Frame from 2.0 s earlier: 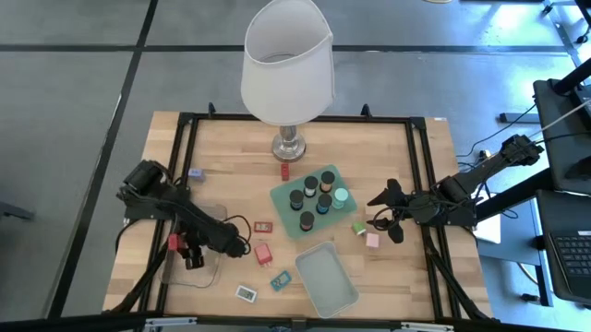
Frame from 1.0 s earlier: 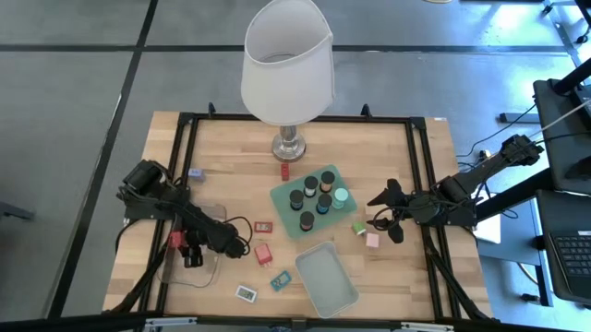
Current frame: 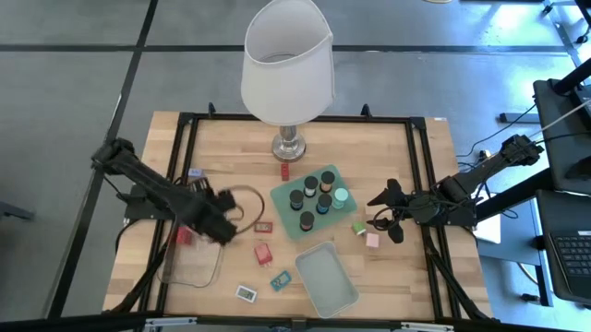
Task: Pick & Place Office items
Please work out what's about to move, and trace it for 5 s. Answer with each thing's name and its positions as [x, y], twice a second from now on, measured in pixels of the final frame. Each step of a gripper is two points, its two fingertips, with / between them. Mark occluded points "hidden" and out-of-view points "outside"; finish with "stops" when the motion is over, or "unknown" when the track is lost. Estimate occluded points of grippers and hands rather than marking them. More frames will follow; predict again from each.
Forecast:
lavender pencil sharpener: [196, 174] hidden [196, 174] [196, 174] [196, 174] [196, 174] [195, 174] [196, 173] [204, 175] [216, 201] [229, 227]
robot's left gripper: [213, 200]/[219, 214] [221, 176]/[228, 188] [212, 170]/[219, 185] [206, 163]/[210, 181] [200, 164]/[201, 183] [198, 161]/[201, 179] [194, 167]/[197, 183] [195, 175]/[196, 180] [205, 167]/[208, 173] [228, 190]/[231, 196] [239, 227]/[242, 232]

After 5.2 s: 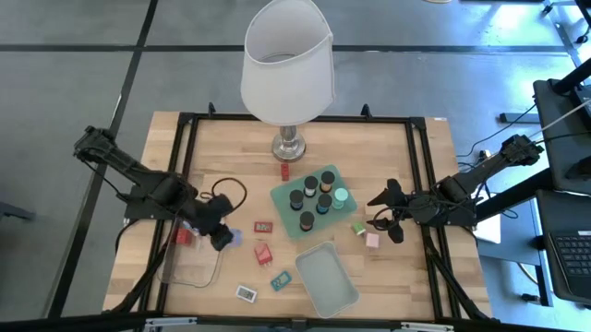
lavender pencil sharpener: [234, 237] [216, 242] [198, 246] [189, 248] stops
robot's left gripper: [227, 237]/[230, 241] [189, 237]/[195, 241] [185, 247]/[191, 251] [187, 244]/[193, 250] [189, 240]/[200, 249] [250, 207]/[256, 221] [272, 222]/[269, 239] [271, 245]/[258, 256] [277, 249]/[264, 259] [276, 251]/[263, 262] [274, 247]/[262, 257]

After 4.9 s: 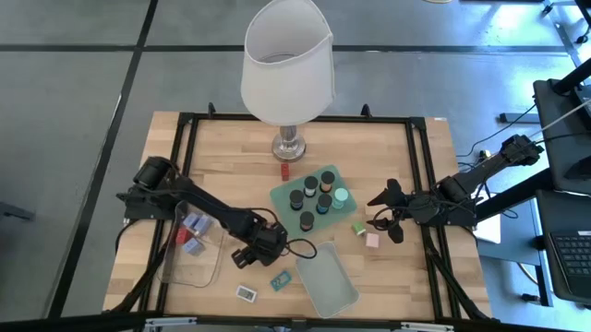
coral pencil sharpener: hidden hidden [248, 213] [206, 219] hidden hidden hidden hidden [197, 263] stops
robot's left gripper: [274, 248]/[261, 258] [273, 244]/[266, 253] [245, 208]/[248, 221] [197, 219]/[206, 228] [187, 257]/[196, 266] [190, 257]/[197, 268] [191, 258]/[198, 271] [190, 259]/[196, 273] [197, 240]/[203, 252] [257, 196]/[263, 208] [264, 191]/[270, 204]

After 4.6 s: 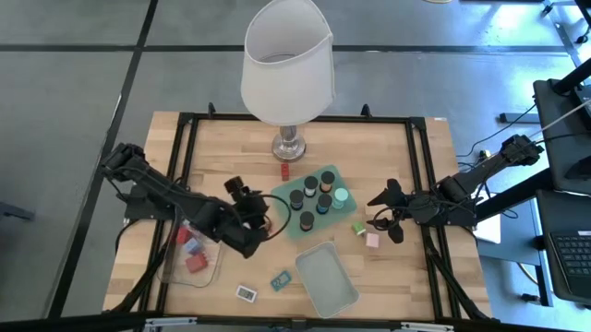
red staple box: [263, 227] hidden [263, 227] [263, 227] hidden hidden [301, 242] [311, 256] [318, 261] [325, 265] [325, 266]
robot's left gripper: [262, 192]/[269, 205] [267, 200]/[272, 213] [264, 213]/[266, 227] [266, 215]/[267, 233] [265, 218]/[266, 234] [263, 223]/[264, 231] [296, 228]/[295, 238] [316, 257]/[312, 265] [319, 254]/[317, 262] [326, 264]/[325, 272] [325, 263]/[324, 272]

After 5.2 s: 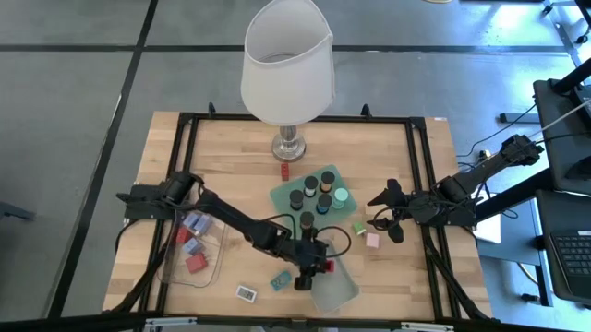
red staple box: [325, 266] [326, 274] [328, 280] stops
robot's left gripper: [325, 262]/[324, 271] [327, 267]/[325, 279] [337, 277]/[333, 290] [314, 262]/[312, 274] [288, 253]/[288, 262] [276, 239]/[278, 246] [278, 234]/[279, 241] stops
robot's right gripper: [367, 222]/[367, 205] [366, 221]/[367, 204] [362, 219]/[363, 205] [361, 216]/[362, 202] [360, 220]/[361, 207] [361, 245]/[362, 230] [372, 241]/[387, 234] [368, 247]/[386, 244] [364, 241]/[381, 239] stops

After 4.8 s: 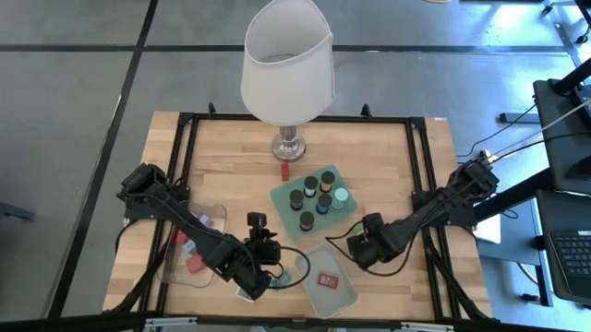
light pink pencil sharpener: hidden hidden [336, 267] [326, 280] [321, 280] [318, 279] [316, 279] [309, 279] hidden hidden hidden
robot's left gripper: [277, 234]/[277, 240] [279, 230]/[280, 237] [300, 243]/[297, 255] [320, 271]/[314, 283] [327, 277]/[319, 290] [326, 280]/[321, 286] [323, 284]/[318, 290] [304, 273]/[300, 280] [239, 231]/[241, 239] [191, 240]/[195, 246] [204, 245]/[206, 252]
robot's right gripper: [364, 242]/[379, 238] [365, 245]/[375, 239] [341, 261]/[347, 250] [325, 292]/[323, 276] [322, 288]/[320, 273] [321, 290]/[318, 274] [318, 290]/[315, 271] [325, 282]/[322, 257] [331, 265]/[331, 240] [333, 262]/[334, 237] [332, 261]/[333, 236]

